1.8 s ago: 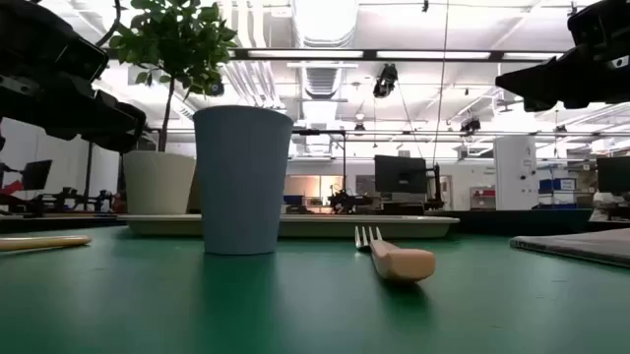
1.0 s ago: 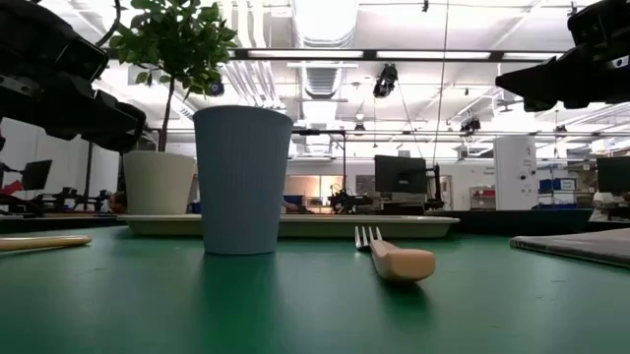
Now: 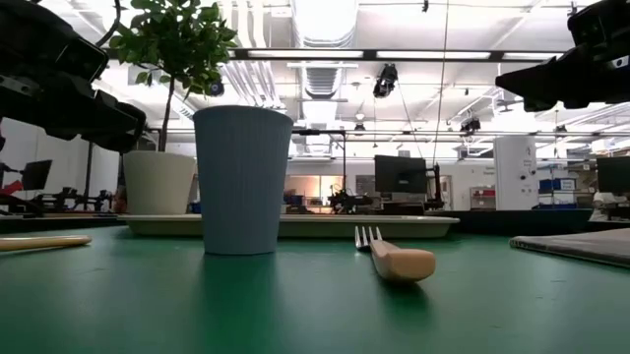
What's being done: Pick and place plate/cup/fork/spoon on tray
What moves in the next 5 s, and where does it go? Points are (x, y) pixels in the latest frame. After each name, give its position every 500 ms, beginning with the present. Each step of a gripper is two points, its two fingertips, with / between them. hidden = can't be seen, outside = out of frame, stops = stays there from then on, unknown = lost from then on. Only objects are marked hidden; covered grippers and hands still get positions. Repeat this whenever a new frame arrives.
robot's left gripper: (126, 127)/(126, 127) (126, 127)/(126, 127) (126, 127)/(126, 127) (135, 123)/(135, 123) outside outside outside (163, 8)/(163, 8) (168, 17)/(168, 17) stops
robot's right gripper: (502, 97)/(499, 98) (502, 97)/(499, 98) (502, 97)/(499, 98) (502, 95)/(499, 97) (500, 92)/(498, 97) (483, 44)/(481, 48) (449, 43)/(449, 47) (460, 113)/(461, 114) (461, 167)/(462, 167) (464, 193)/(463, 192) (476, 215)/(475, 212)

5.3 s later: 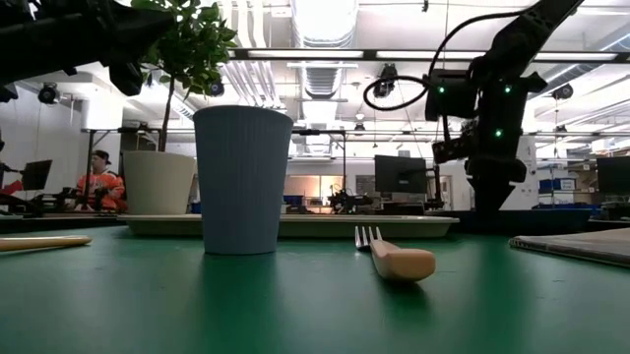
dark blue plate: (509, 221) (496, 212) (459, 169) (382, 138) (312, 162) (284, 186) (276, 201) (270, 212) stops
robot's right gripper: (482, 227)/(481, 225) (480, 208)/(480, 208) (452, 149)/(452, 149) (373, 120)/(373, 120) (305, 146)/(305, 146) (280, 171)/(280, 171) (276, 197)/(276, 197) (277, 192)/(278, 189) (330, 157)/(330, 157) (357, 202)/(357, 202) (344, 206)/(344, 206)

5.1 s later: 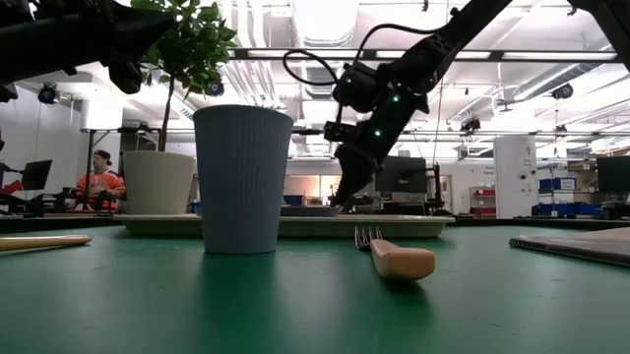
dark blue plate: (268, 212) (266, 212) (239, 210) stops
robot's left gripper: (169, 19)/(169, 19) (170, 20)/(170, 20) (170, 20)/(170, 20) (173, 26)/(173, 26) (176, 31)/(176, 31) stops
robot's right gripper: (339, 202)/(339, 202) (352, 203)/(352, 203) (317, 204)/(317, 204) (325, 150)/(325, 150) (353, 94)/(353, 94) (426, 141)/(426, 141) (425, 139)/(425, 139) (425, 139)/(425, 139) (422, 136)/(425, 143) stops

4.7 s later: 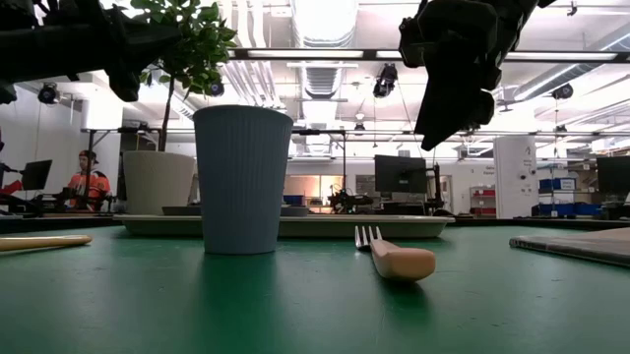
blue ribbed cup: (242, 179) (242, 179) (242, 179) (242, 179) (242, 179) (242, 179) (243, 179) (248, 179) (264, 159) (304, 106) (331, 116)
robot's right gripper: (420, 134)/(426, 145) (415, 117)/(423, 133) (444, 87)/(457, 108) (475, 135)/(485, 146) (341, 32)/(341, 54) (278, 28)/(276, 46) (250, 79)/(245, 90) (252, 134)/(248, 137) (254, 124)/(254, 124) (304, 65)/(304, 65) (327, 83)/(327, 83)

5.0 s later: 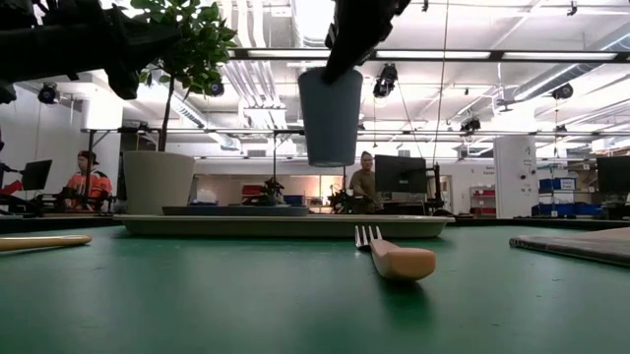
blue ribbed cup: (331, 116) (336, 127) (343, 149) (345, 176) (342, 190) (337, 194) stops
robot's left gripper: (175, 33)/(175, 33) (175, 33)/(175, 33) (175, 33)/(175, 33) (175, 33)/(175, 33) (175, 33)/(175, 33) (175, 33)/(175, 33) (175, 33)/(175, 33) (180, 40)/(179, 40) (199, 10)/(199, 10) (168, 110)/(168, 110) (125, 165)/(125, 165)
robot's right gripper: (327, 83)/(327, 83) (332, 100)/(332, 100) (342, 128)/(342, 128) (342, 164)/(342, 164) (333, 170)/(334, 170) (328, 169)/(332, 169) (324, 134)/(330, 137) (332, 73)/(331, 80) (352, 34)/(349, 41) (364, 41)/(360, 46) (364, 42)/(360, 46)

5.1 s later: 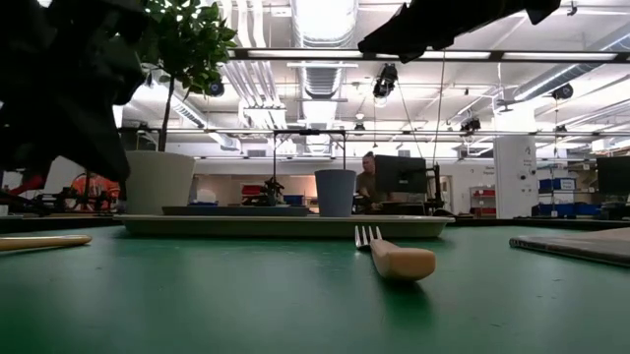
wooden-handled spoon: (31, 243) (31, 243) (31, 243) (31, 243) (16, 242) (16, 242) (16, 242) (16, 242) (28, 243) (55, 181) (68, 166)
robot's left gripper: (119, 174)/(119, 174) (109, 185)/(109, 185) (87, 201)/(87, 201) (69, 212)/(69, 212) (2, 229)/(2, 229) (18, 212)/(18, 212) outside/(0, 195) outside/(9, 244) outside (4, 191)/(5, 188) (31, 159)/(30, 156)

